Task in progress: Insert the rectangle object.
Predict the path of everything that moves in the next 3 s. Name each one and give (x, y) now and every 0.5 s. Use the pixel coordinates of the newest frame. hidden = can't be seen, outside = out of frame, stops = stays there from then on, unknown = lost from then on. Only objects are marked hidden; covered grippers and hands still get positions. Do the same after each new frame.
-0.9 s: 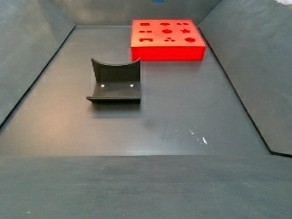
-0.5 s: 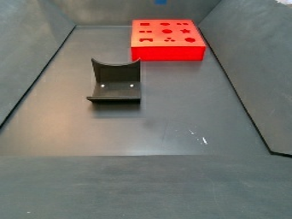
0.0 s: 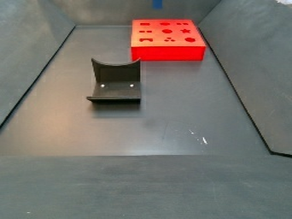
blue rectangular peg: (157, 4) (151, 1) (147, 6) (144, 10) stops

